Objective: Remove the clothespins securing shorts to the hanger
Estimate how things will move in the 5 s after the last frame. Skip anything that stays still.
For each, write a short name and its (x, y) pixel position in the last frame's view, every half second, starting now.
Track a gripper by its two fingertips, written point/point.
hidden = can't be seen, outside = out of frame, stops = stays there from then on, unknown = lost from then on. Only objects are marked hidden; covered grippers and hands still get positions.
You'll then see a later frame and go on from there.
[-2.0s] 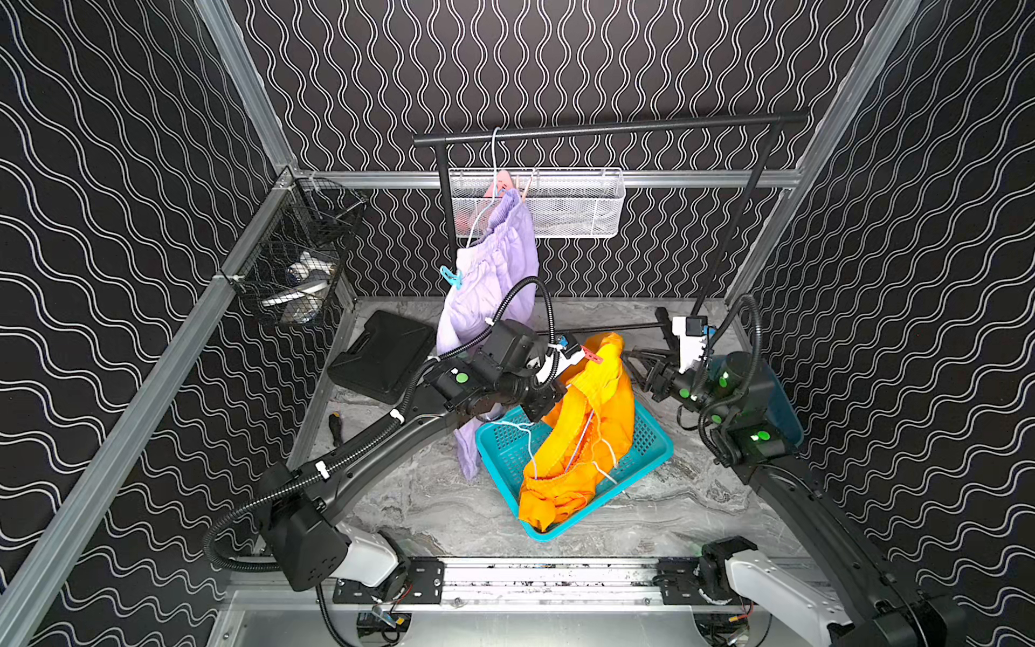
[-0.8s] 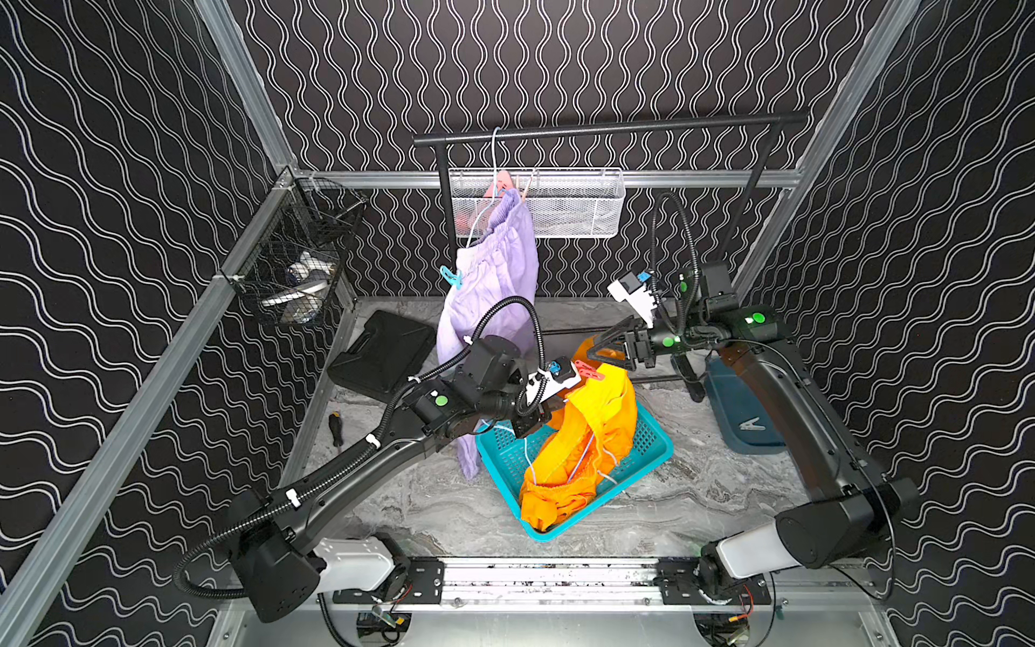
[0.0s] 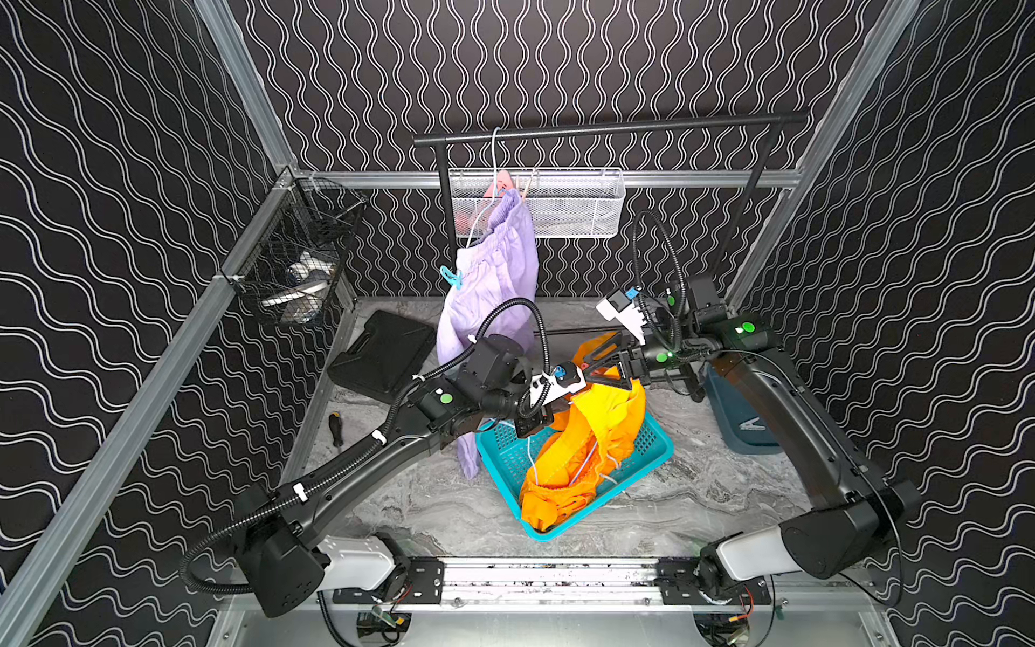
orange shorts: (584, 438) (584, 438) (584, 438) (584, 438) (579, 456) (577, 463) stops
turquoise plastic basket: (574, 458) (574, 458) (574, 458) (574, 458) (564, 476) (560, 484) stops
red clothespin: (592, 375) (593, 375) (593, 375) (592, 372) (606, 352) (644, 341) hidden hidden (742, 408) hidden hidden
robot's right gripper: (581, 376)/(585, 362) (579, 377)/(582, 366) (580, 373)/(581, 368) (577, 363)/(579, 358) (577, 340)/(580, 336) (668, 325)/(675, 326) (761, 376)/(768, 383) (766, 399)/(775, 411) (742, 364)/(756, 382) (634, 362)/(646, 366) (603, 376)/(618, 375)

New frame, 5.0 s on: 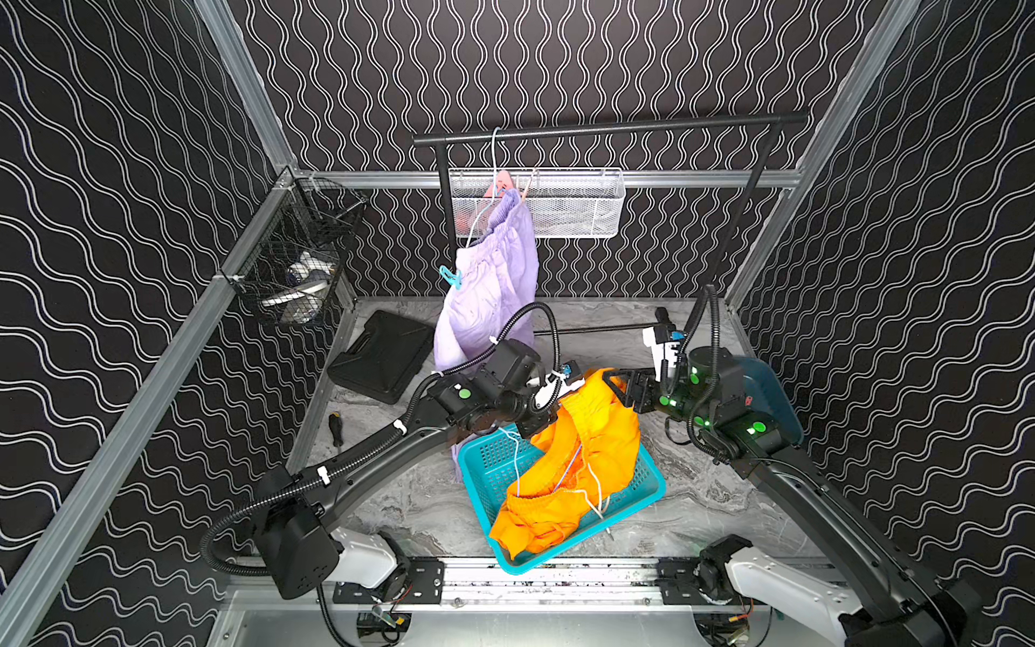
orange shorts: (576, 464) (576, 464) (576, 466) (570, 470) (566, 472) (566, 472) (565, 471) (564, 471) (558, 474) stops
pale blue wire hanger: (553, 443) (553, 443) (553, 446) (549, 447) (547, 448) (546, 446) (544, 443) (542, 440) (550, 412) (555, 391) (556, 369)
robot's left gripper: (557, 407)/(558, 408) (557, 406)/(558, 408) (555, 413)/(555, 414) (551, 416)/(552, 418) (551, 417)/(552, 418) (550, 417)/(551, 418) (540, 419)/(541, 421) (529, 415)/(530, 417) (538, 380)/(539, 382) (543, 355)/(545, 356) (538, 329)/(540, 330)
robot's right gripper: (603, 376)/(619, 374) (610, 376)/(612, 376) (613, 373)/(621, 372) (608, 374)/(619, 374) (600, 383)/(609, 382) (606, 382)/(607, 381) (632, 364)/(632, 364) (633, 375)/(634, 375) (581, 416)/(582, 416) (590, 400)/(603, 397) (548, 437)/(559, 422)

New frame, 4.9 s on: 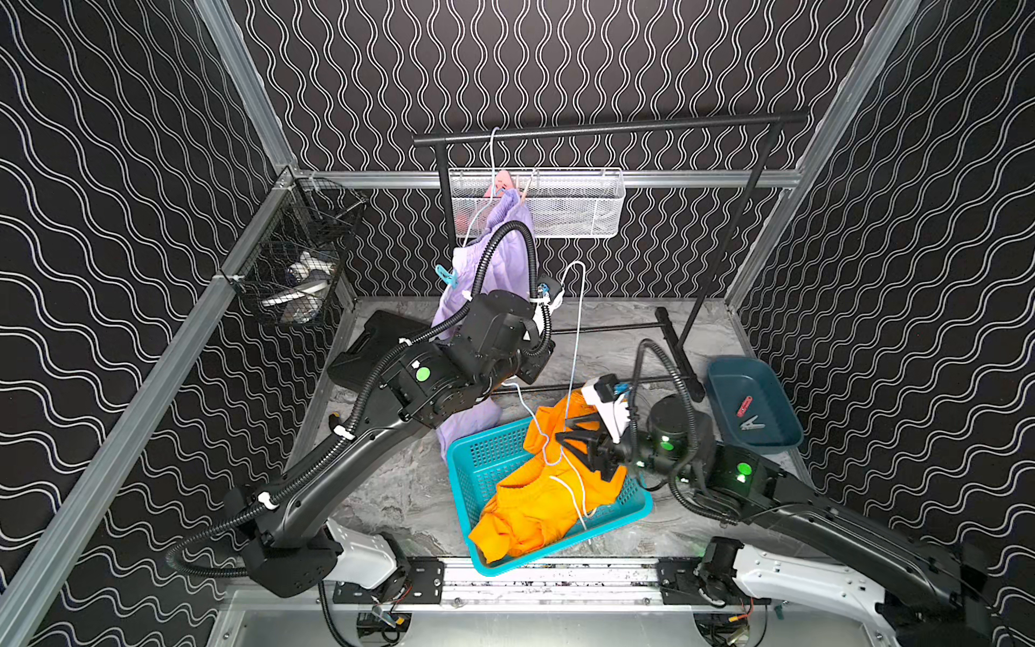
blue clothespin: (445, 277) (445, 277) (445, 277) (444, 276) (444, 276) (445, 277) (442, 275) (429, 269) stops
pale blue wire hanger: (556, 369) (555, 368) (561, 372) (580, 381) (607, 320) (641, 228) (663, 182) (671, 191) (671, 207) stops
robot's left gripper: (539, 329)/(541, 330) (536, 331)/(538, 332) (535, 328)/(538, 330) (514, 297)/(558, 321) (476, 319)/(521, 339) (483, 368)/(521, 383) (479, 374)/(517, 388) (480, 374)/(518, 388) (478, 374)/(516, 388) (460, 387)/(498, 400) (444, 404)/(481, 413)
robot's right gripper: (558, 435)/(568, 422) (516, 415)/(530, 398) (514, 405)/(515, 404) (532, 415)/(533, 414) (582, 323)/(582, 323) (641, 200)/(640, 201) (662, 155)/(661, 156) (664, 183)/(661, 185) (676, 223)/(662, 238) (663, 253)/(666, 263) (542, 280)/(556, 284)

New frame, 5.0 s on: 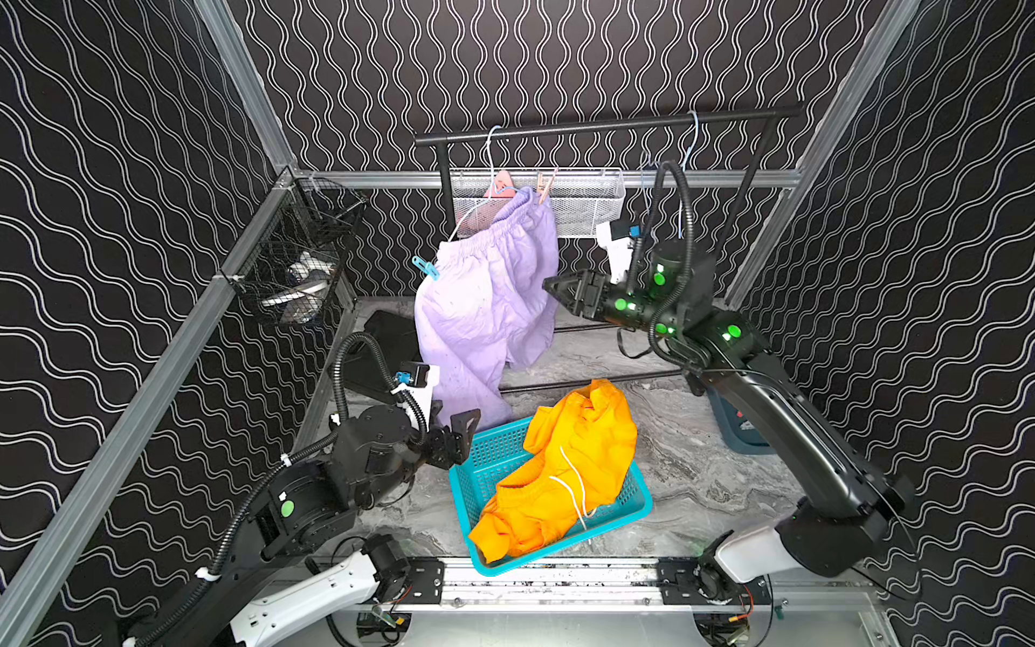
lilac shorts: (485, 302) (485, 302) (482, 304) (484, 303) (494, 299) (504, 295) (494, 284) (498, 321) (523, 380) (538, 430) (538, 447)
pale pink clothespin: (543, 188) (543, 188) hidden hidden hidden hidden hidden (674, 205) hidden hidden hidden
blue clothespin: (425, 267) (425, 267) (422, 265) (418, 254) (412, 220) (406, 187) (398, 164) (398, 207) (436, 289) (474, 362) (496, 395)
pale blue wire hanger: (673, 207) (674, 206) (673, 204) (673, 204) (678, 203) (684, 202) (692, 198) (691, 200) (681, 202) stops
white wire hanger: (485, 210) (485, 210) (485, 210) (489, 208) (506, 200) (523, 193) (545, 163) (550, 186) (557, 278) (564, 360) (566, 393)
robot's right gripper: (546, 282)/(560, 286) (496, 218)/(511, 227) (468, 212)/(483, 223) (469, 200)/(478, 206) (487, 185)/(488, 186) (500, 187)/(500, 188) (522, 160)/(522, 161) (531, 172)/(531, 172) (559, 260)/(559, 260) (549, 356)/(550, 356) (551, 377)/(564, 376)

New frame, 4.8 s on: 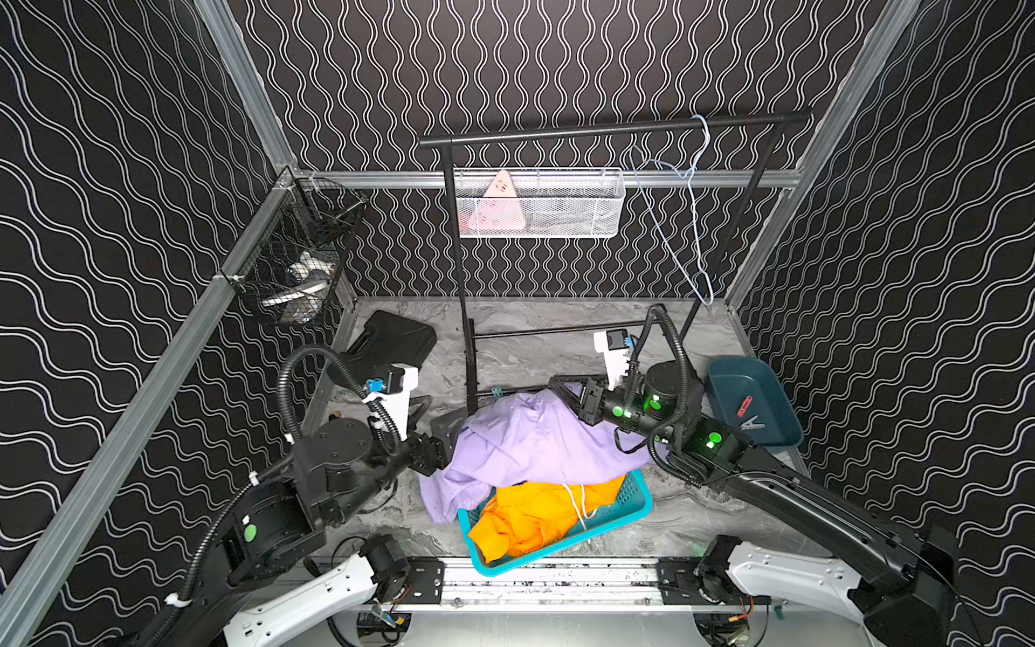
lilac shorts: (534, 448) (547, 445) (556, 443) (556, 443) (555, 442) (555, 443) (555, 446) (558, 446) (560, 448) (551, 451) (542, 453)
pale pink clothespin: hidden hidden (636, 383) (633, 384) (627, 384) (620, 387) (616, 394) (618, 395) (626, 398) (625, 411) (619, 421)
blue clothespin: (496, 395) hidden hidden (496, 396) (496, 398) (496, 400) (498, 399) (507, 397) (517, 396) hidden hidden
white wire hanger: (566, 393) (566, 393) (566, 393) (566, 393) (564, 392) (561, 393) (560, 394) (562, 390) (564, 385) (553, 387) (539, 390)
robot's left gripper: (434, 399)/(468, 411) (492, 417)/(522, 428) (556, 407)/(580, 417) (547, 464)/(568, 474) (549, 470)/(570, 482) (548, 470)/(570, 482) (548, 469)/(570, 480) (540, 426)/(567, 441) (536, 434)/(562, 449) (508, 376)/(541, 383) (529, 357)/(555, 360)
robot's right gripper: (551, 380)/(555, 379) (613, 358)/(635, 367) (654, 373)/(673, 396) (638, 374)/(645, 401) (619, 358)/(618, 384) (597, 368)/(604, 380) (590, 388)/(594, 390) (591, 387)/(594, 387) (602, 380)/(606, 379) (594, 406)/(596, 403) (586, 416)/(588, 412)

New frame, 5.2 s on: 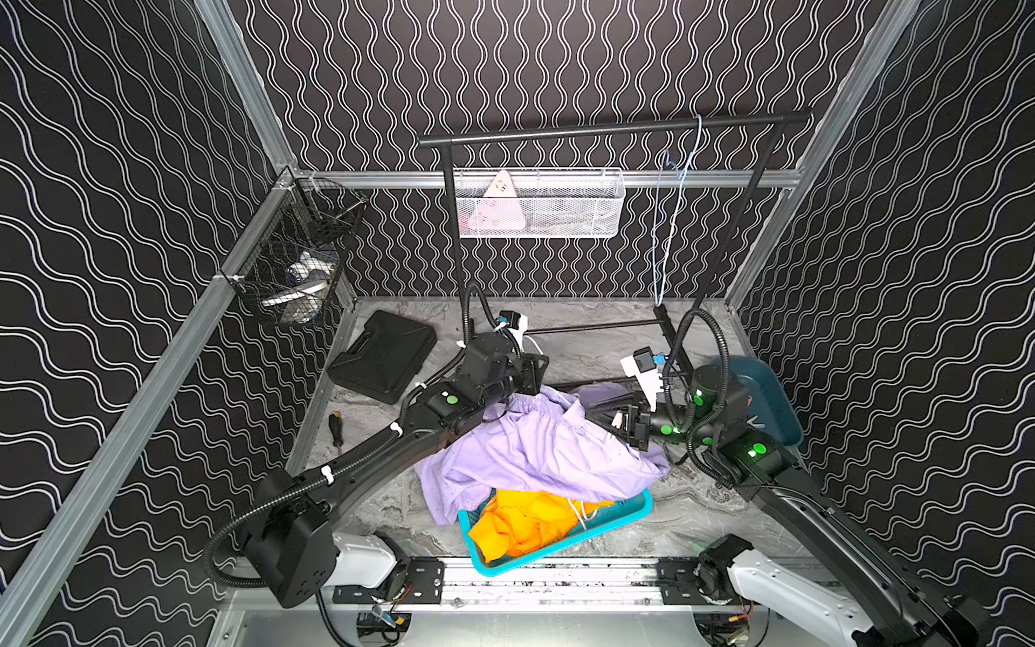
pale pink clothespin: (618, 421) (612, 425) (610, 428) (608, 431) (621, 418) hidden hidden hidden (736, 429) hidden hidden
robot's left gripper: (535, 357)/(548, 359) (534, 364)/(536, 365) (534, 365)/(536, 365) (534, 365)/(536, 365) (534, 366)/(536, 366) (533, 367)/(535, 367) (533, 368)/(535, 369) (534, 370)/(536, 371) (533, 370)/(536, 370) (530, 367)/(532, 368) (548, 375)/(551, 376)
robot's right gripper: (586, 414)/(588, 410) (584, 412)/(592, 404) (603, 408)/(618, 403) (604, 421)/(611, 420) (612, 416)/(615, 416) (695, 374)/(700, 376) (778, 398)/(783, 402) (777, 405)/(787, 420) (757, 378)/(771, 397) (736, 376)/(748, 390) (674, 369)/(683, 373)

